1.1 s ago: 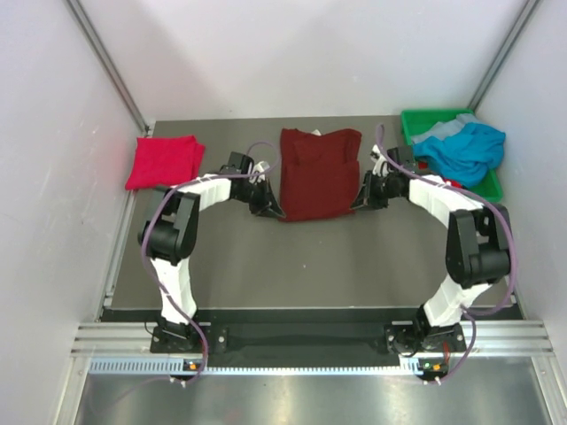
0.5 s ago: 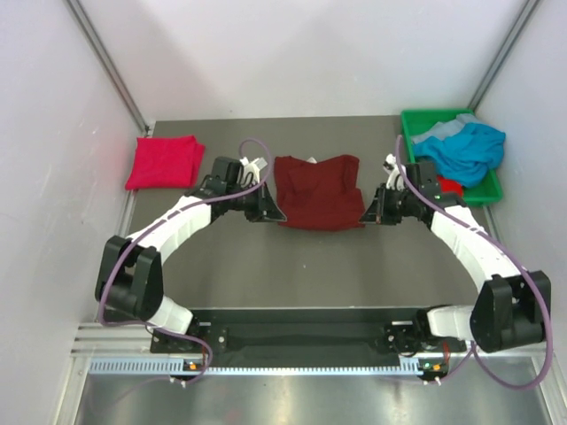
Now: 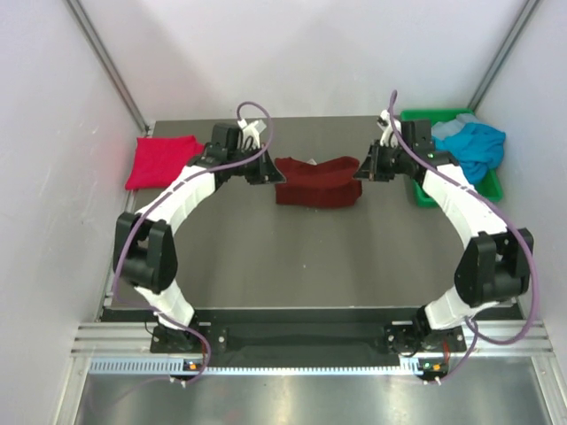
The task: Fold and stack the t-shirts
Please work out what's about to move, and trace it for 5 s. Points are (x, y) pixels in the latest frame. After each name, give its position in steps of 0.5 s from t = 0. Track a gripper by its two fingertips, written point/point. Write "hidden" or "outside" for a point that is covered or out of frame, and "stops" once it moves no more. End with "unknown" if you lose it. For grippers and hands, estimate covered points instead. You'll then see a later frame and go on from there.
dark red t-shirt: (318, 183) (317, 180) (317, 176) (317, 175) (317, 175) (317, 175) (318, 175) (319, 175) (302, 172) (268, 166) (229, 159)
robot's left gripper: (284, 180)/(284, 180) (289, 168)/(289, 168) (277, 155)/(289, 153) (266, 160)/(286, 156) (268, 176)/(287, 171) (262, 178)/(282, 175) (267, 176)/(284, 170) (289, 174)/(294, 172) (284, 172)/(284, 172) (242, 156)/(242, 156) (204, 146)/(204, 146)
robot's right gripper: (355, 177)/(355, 177) (343, 159)/(343, 159) (337, 150)/(352, 152) (339, 144)/(357, 145) (328, 154)/(345, 156) (319, 148)/(333, 153) (319, 153)/(333, 158) (319, 153)/(334, 158) (325, 150)/(340, 155) (343, 137)/(360, 141) (344, 139)/(360, 143)

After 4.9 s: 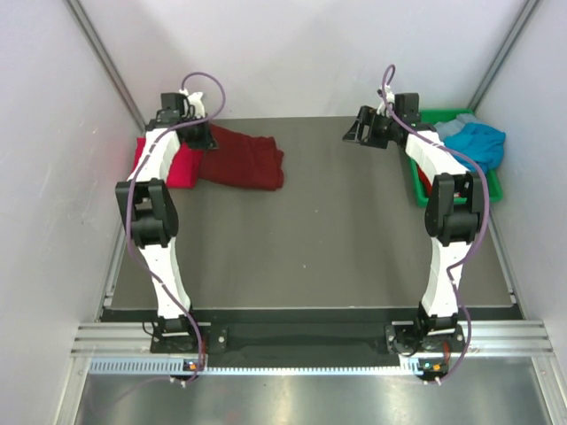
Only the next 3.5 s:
dark red t-shirt: (239, 159) (209, 156) (189, 154) (173, 154) (170, 157) (171, 160) stops
robot's left gripper: (216, 146)/(216, 146) (187, 137)/(187, 137) (171, 136)/(171, 136) (155, 134)/(155, 134) (141, 136)/(141, 136) (143, 147)/(143, 147) (139, 145)/(140, 145) (127, 149)/(148, 157)

